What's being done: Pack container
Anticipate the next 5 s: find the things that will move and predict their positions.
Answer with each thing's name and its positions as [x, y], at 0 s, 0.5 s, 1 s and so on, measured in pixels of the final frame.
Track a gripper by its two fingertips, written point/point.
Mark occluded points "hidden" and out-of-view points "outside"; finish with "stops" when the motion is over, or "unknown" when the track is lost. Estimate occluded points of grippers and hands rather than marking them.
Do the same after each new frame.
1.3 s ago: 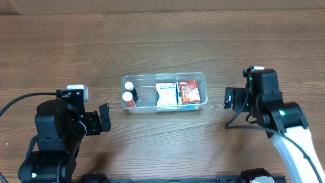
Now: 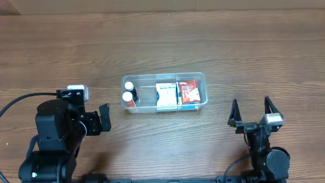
robot's left gripper: [77, 107]/[107, 106] [77, 107]/[107, 106] [77, 107]/[107, 106] [77, 107]/[107, 106] [76, 107]/[107, 107] [77, 101]/[108, 102] [86, 107]/[114, 109] stops
robot's right gripper: [236, 100]/[265, 98] [225, 107]/[253, 101] stops

